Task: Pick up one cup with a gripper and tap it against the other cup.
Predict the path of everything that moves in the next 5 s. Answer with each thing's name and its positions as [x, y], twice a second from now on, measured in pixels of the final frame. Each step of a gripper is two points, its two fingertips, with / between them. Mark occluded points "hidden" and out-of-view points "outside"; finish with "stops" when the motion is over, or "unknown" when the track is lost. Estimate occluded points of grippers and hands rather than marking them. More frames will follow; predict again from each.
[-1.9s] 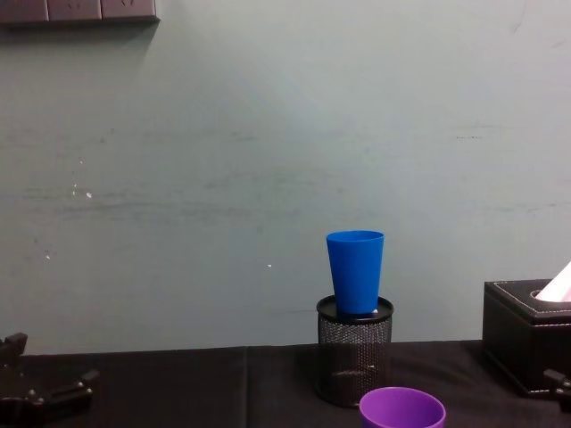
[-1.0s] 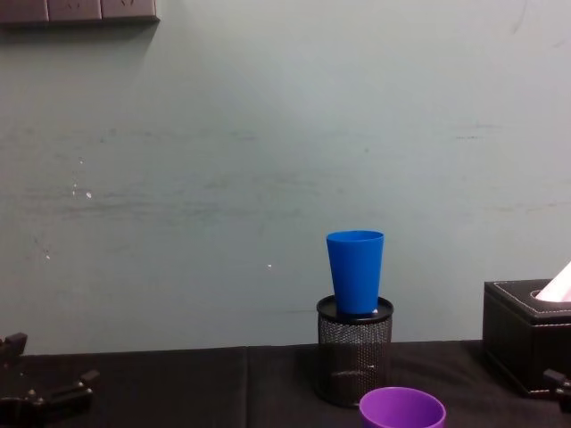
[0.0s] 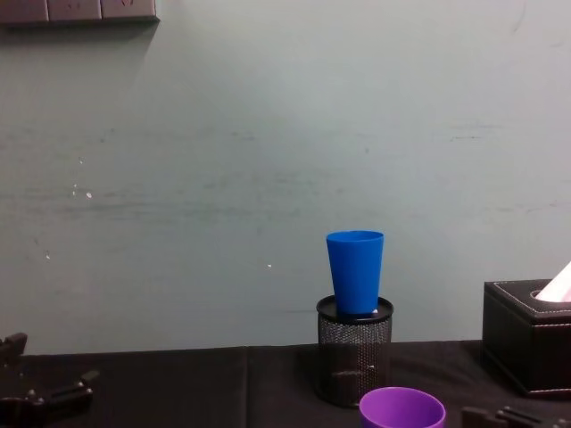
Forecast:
purple plastic cup: [402, 425] [399, 424] [401, 424] [401, 424] [417, 354] [421, 325] stops
right gripper: [401, 426]/[466, 416] [373, 426]/[431, 407] [367, 426]/[419, 410] [366, 426]/[416, 412] [379, 340]/[434, 319] [381, 309]/[435, 290] stops

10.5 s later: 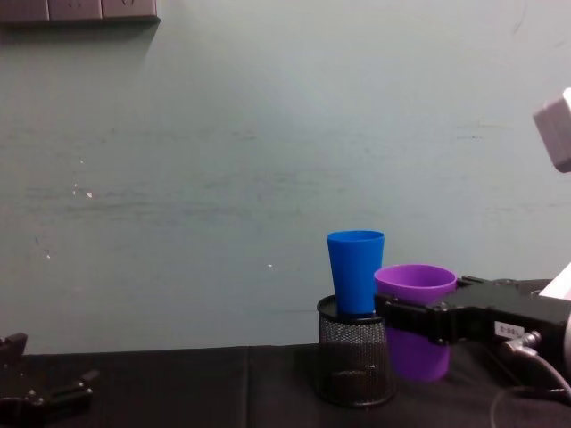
purple plastic cup: [416, 321] [386, 295] [373, 290] stops
right gripper: [377, 304]/[430, 286] [351, 278]/[398, 267] [340, 273]/[384, 264] stops

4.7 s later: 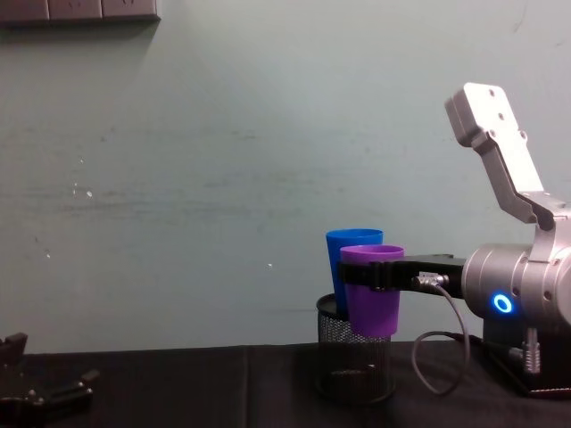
purple plastic cup: [373, 290] [373, 290] [373, 290] [373, 290] [373, 290] [373, 290] [373, 290] [373, 290] [373, 290] [392, 317] [411, 345]
right gripper: [340, 272]/[384, 263] [340, 272]/[384, 263] [340, 272]/[384, 263] [340, 272]/[384, 263] [340, 272]/[384, 263] [340, 272]/[384, 263] [340, 272]/[384, 263] [340, 272]/[384, 263] [340, 272]/[384, 263] [356, 298]/[405, 287] [372, 324]/[427, 310]

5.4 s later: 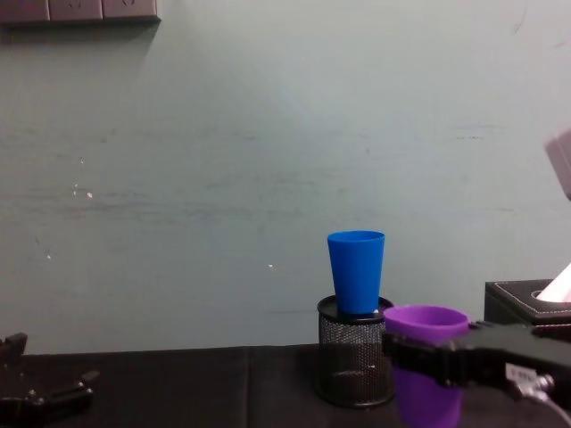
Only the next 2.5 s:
purple plastic cup: [426, 367] [425, 403] [427, 421] stops
right gripper: [385, 344]/[444, 329] [385, 401]/[448, 381] [380, 422]/[456, 403] [445, 391]/[508, 370] [510, 361]/[561, 337] [522, 357]/[569, 332]

